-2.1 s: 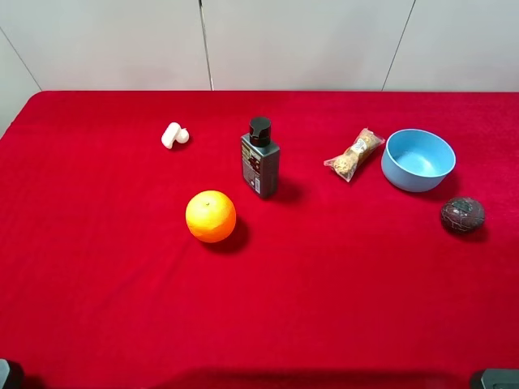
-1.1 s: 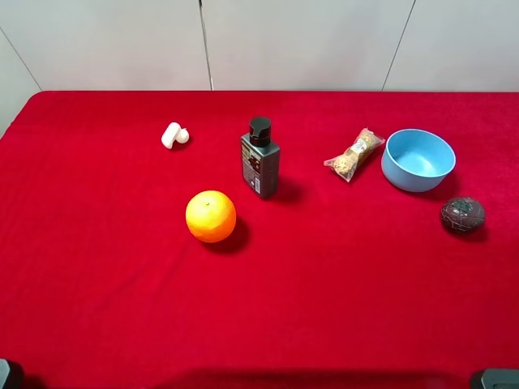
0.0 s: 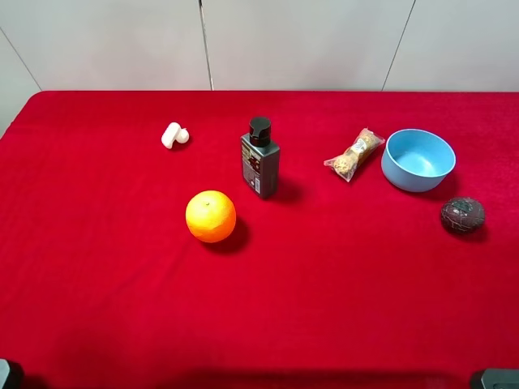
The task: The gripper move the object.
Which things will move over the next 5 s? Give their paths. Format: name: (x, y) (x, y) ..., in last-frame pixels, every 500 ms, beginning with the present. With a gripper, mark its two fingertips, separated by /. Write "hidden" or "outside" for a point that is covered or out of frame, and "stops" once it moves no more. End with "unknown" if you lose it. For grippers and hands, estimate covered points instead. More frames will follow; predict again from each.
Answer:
black robot gripper: outside outside (0, 28)/(63, 36) (73, 14)/(137, 21) (146, 0)/(212, 7) (207, 14)/(268, 33) (243, 45)/(297, 70) (268, 75)/(317, 108) (294, 100)/(337, 137) (303, 118)/(343, 155) (313, 124)/(349, 161)

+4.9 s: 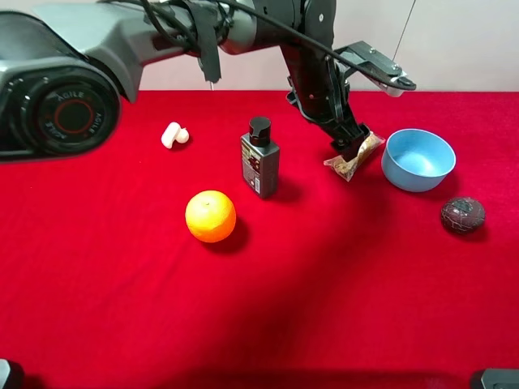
snack bar in clear wrapper: (354, 155) (354, 155) (354, 155) (354, 154) (353, 152) (352, 149) (352, 144) (351, 125) (338, 109) (332, 80) (332, 45)
black robot gripper: (311, 123)/(348, 160) (316, 126)/(351, 161) (322, 129)/(354, 161) (329, 136)/(353, 164) (337, 145)/(349, 161) (340, 148)/(346, 157) (340, 143)/(346, 152) (338, 125)/(344, 134) (328, 107)/(333, 116) (323, 74)/(327, 85) (323, 40)/(327, 52)

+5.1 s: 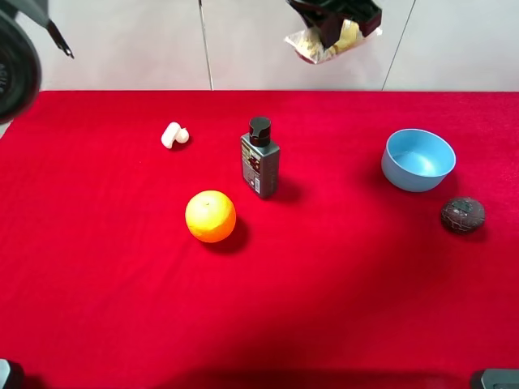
snack bar in clear wrapper: (332, 39) (301, 0) (199, 12) (117, 73) (39, 143) (52, 172) (68, 196) (89, 206) (111, 216) (129, 228) (132, 241)
black robot gripper: (323, 34)/(328, 47) (295, 0)/(301, 6) (188, 7)/(196, 22) (100, 65)/(111, 82) (16, 134)/(29, 151) (36, 165)/(51, 179) (56, 191)/(73, 203) (79, 202)/(95, 213) (101, 213)/(116, 223) (116, 222)/(134, 233) (102, 222)/(141, 242)

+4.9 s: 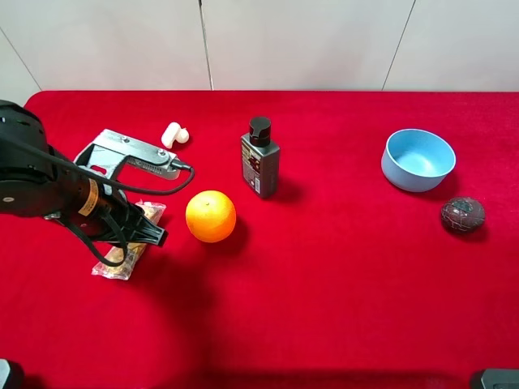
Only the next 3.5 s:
black robot gripper: (105, 223)/(140, 241) (84, 218)/(146, 246) (85, 207)/(159, 235) (62, 189)/(149, 214) (24, 172)/(109, 191) (0, 172)/(14, 188) outside outside

